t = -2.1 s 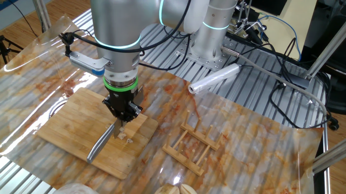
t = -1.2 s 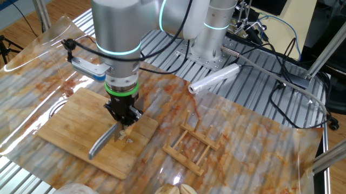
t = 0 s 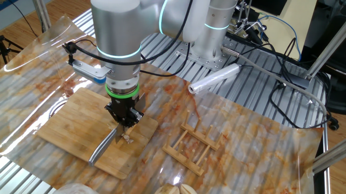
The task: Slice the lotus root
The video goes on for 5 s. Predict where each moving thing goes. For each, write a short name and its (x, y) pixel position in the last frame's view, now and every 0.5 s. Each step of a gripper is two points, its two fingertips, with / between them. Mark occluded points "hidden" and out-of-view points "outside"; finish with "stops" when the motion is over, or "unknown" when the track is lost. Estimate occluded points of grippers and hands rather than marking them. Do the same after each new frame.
gripper: (125, 129)/(125, 129) (125, 131)/(125, 131) (128, 131)/(128, 131) (129, 126)/(128, 126) (125, 122)/(125, 121) (123, 122)/(123, 122) (122, 122)/(122, 122) (123, 129)/(123, 129) (123, 130)/(123, 130) (123, 129)/(123, 129) (123, 126)/(123, 125)

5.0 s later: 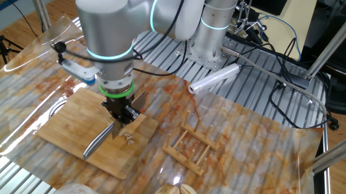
gripper: (123, 126)/(123, 125) (123, 130)/(123, 130) (124, 131)/(123, 131) (125, 132)/(125, 131) (125, 132)/(125, 132) (127, 130)/(127, 130) (127, 132)/(127, 132) (126, 130)/(126, 130) (126, 126)/(126, 126) (127, 126)/(127, 126) (123, 123)/(123, 122)

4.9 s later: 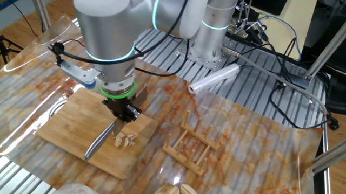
gripper: (124, 123)/(124, 122) (123, 122)/(122, 122) (123, 127)/(123, 127) (124, 129)/(123, 129) (123, 129)/(123, 129) (123, 129)/(123, 129) (124, 125)/(123, 125) (123, 130)/(123, 130) (124, 130)/(123, 130) (123, 127)/(123, 127) (124, 130)/(123, 130)

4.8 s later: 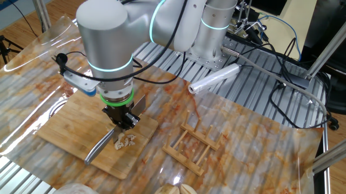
steel cleaver knife: (119, 128) (120, 127) (121, 126) (121, 124) (119, 122) (117, 120) (115, 119) (115, 119) (114, 119) (115, 124) (117, 129)
gripper: (123, 130)/(123, 130) (124, 130)/(124, 130) (126, 129)/(126, 129) (125, 127)/(125, 127) (125, 124)/(125, 123) (121, 120)/(120, 120) (120, 120)/(120, 120) (120, 120)/(120, 120) (119, 121)/(119, 121) (120, 126)/(120, 126) (122, 130)/(122, 129)

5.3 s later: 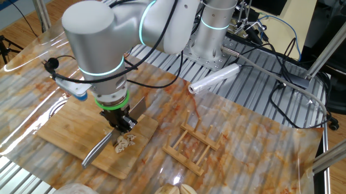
steel cleaver knife: (118, 130) (118, 127) (116, 122) (114, 121) (113, 122) (112, 124) (114, 128) (116, 130) (115, 125) (112, 120) (111, 120)
gripper: (123, 132)/(123, 132) (124, 128)/(123, 128) (121, 123)/(121, 123) (118, 122)/(118, 122) (117, 122)/(117, 122) (118, 126)/(117, 125) (121, 131)/(120, 131) (121, 132)/(121, 132) (120, 128)/(120, 128) (118, 122)/(117, 121) (116, 122)/(116, 121)

